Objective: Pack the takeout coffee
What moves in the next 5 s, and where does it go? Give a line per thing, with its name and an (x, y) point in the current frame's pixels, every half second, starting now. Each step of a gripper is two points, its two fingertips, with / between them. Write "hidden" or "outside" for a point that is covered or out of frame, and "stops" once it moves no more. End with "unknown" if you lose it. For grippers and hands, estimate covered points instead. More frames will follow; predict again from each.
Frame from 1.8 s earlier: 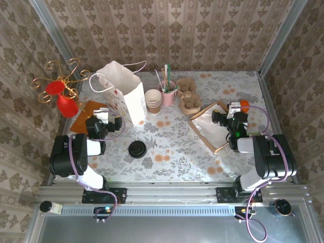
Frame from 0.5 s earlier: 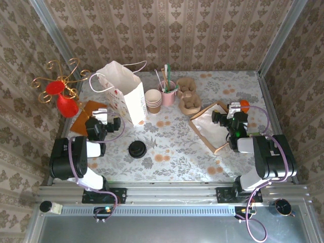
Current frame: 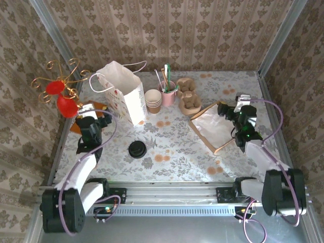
robot's left gripper: (85, 114)/(103, 108) (86, 132)/(102, 122) (92, 136)/(108, 127) (108, 143)/(124, 136) (117, 144)/(132, 138) (141, 131)/(155, 132) (157, 101)/(168, 106) (156, 95)/(164, 101) (156, 98)/(162, 102) (156, 99)/(160, 102) (156, 100)/(158, 101)
robot's right gripper: (224, 102)/(241, 104) (220, 113)/(237, 117) (213, 119)/(229, 125) (207, 123)/(220, 127) (198, 124)/(206, 125) (187, 121)/(194, 122) (203, 121)/(211, 123) stops

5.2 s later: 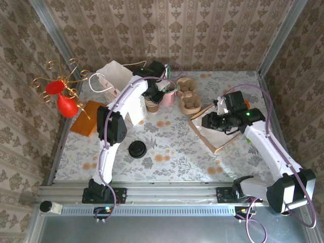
brown paper cup: (151, 98) (151, 98) (150, 98) (149, 98) (149, 98) (147, 97) (147, 96) (148, 93) (151, 85) hidden hidden
robot's left gripper: (156, 100)/(158, 101) (155, 100)/(157, 101) (156, 99)/(156, 100) (155, 101)/(156, 102) (153, 100)/(156, 102) (153, 100)/(154, 101) (154, 99)/(154, 99) (155, 96)/(155, 96) (157, 83)/(157, 83) (165, 84)/(165, 84) (160, 109)/(160, 109)
robot's right gripper: (203, 123)/(209, 124) (203, 123)/(209, 124) (203, 123)/(209, 124) (203, 124)/(209, 125) (203, 124)/(209, 125) (203, 124)/(209, 125) (203, 124)/(209, 125) (203, 124)/(209, 125) (204, 123)/(209, 124) (208, 125)/(214, 126) (213, 134)/(219, 135)

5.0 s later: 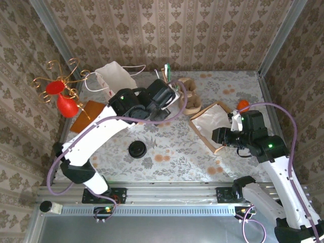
brown paper cup: hidden hidden (168, 136) (171, 138) (174, 139) (175, 140) stops
robot's left gripper: (160, 108)/(160, 108) (160, 131)/(160, 131) (175, 139)/(175, 139) (178, 139)/(178, 139) (180, 141)/(180, 141) (181, 141)/(181, 141) (182, 142)/(183, 143) (180, 141)/(185, 145) (180, 140)/(187, 148) (178, 137)/(189, 149) (175, 127)/(188, 138)

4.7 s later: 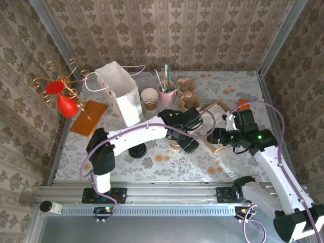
robot's left gripper: (179, 134)/(191, 147) (164, 124)/(177, 131) (163, 129)/(173, 132) (166, 132)/(172, 134) (169, 134)/(172, 136) (170, 134)/(171, 135) (168, 134)/(172, 136) (169, 137)/(170, 138) (168, 141)/(170, 142) (164, 137)/(175, 142) (161, 135)/(175, 141)
robot's right gripper: (209, 136)/(221, 137) (209, 136)/(221, 138) (207, 136)/(218, 138) (207, 136)/(218, 137) (207, 135)/(217, 137) (206, 136)/(217, 137) (205, 134)/(216, 135) (205, 133)/(215, 135) stops

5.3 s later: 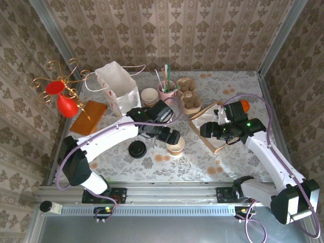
robot's left gripper: (159, 134)/(175, 140) (134, 130)/(153, 131) (129, 140)/(148, 142) (124, 150)/(143, 151) (124, 150)/(142, 150) (128, 150)/(145, 151) (128, 150)/(143, 150) (130, 149)/(142, 149) (129, 148)/(141, 148) (131, 149)/(142, 150) (130, 149)/(145, 150)
robot's right gripper: (202, 132)/(214, 133) (200, 132)/(214, 133) (195, 134)/(211, 135) (193, 134)/(209, 134) (193, 134)/(209, 134) (193, 134)/(209, 134) (193, 135)/(209, 134) (194, 134)/(209, 134) (194, 134)/(210, 134) (196, 135)/(212, 135) (197, 136)/(213, 136)

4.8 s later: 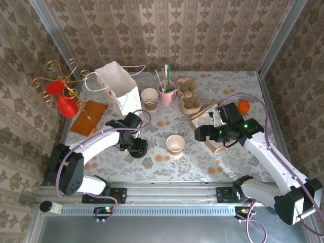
stack of black lids: (138, 149) (139, 150) (139, 146) (139, 144) (139, 143) (139, 140) (139, 137) (139, 136) (137, 136) (135, 141) (133, 146)
black cup lid: (138, 150) (139, 151) (139, 147) (140, 145) (141, 144) (141, 141) (141, 137) (141, 136) (146, 143) (149, 149) (149, 150)
robot's left gripper: (131, 149)/(144, 150) (130, 149)/(145, 150) (132, 149)/(142, 150) (132, 145)/(143, 144) (131, 145)/(141, 143) (132, 143)/(141, 141) (133, 139)/(142, 136) (132, 139)/(140, 135) (131, 139)/(139, 136) (128, 144)/(136, 141) (127, 149)/(137, 146)
robot's right gripper: (197, 135)/(213, 135) (197, 137)/(213, 137) (197, 137)/(213, 137) (196, 137)/(212, 137) (183, 128)/(197, 126) (153, 133)/(167, 127) (149, 138)/(162, 131) (148, 136)/(162, 129) (148, 137)/(162, 130) (151, 131)/(165, 124) (176, 117)/(192, 114)

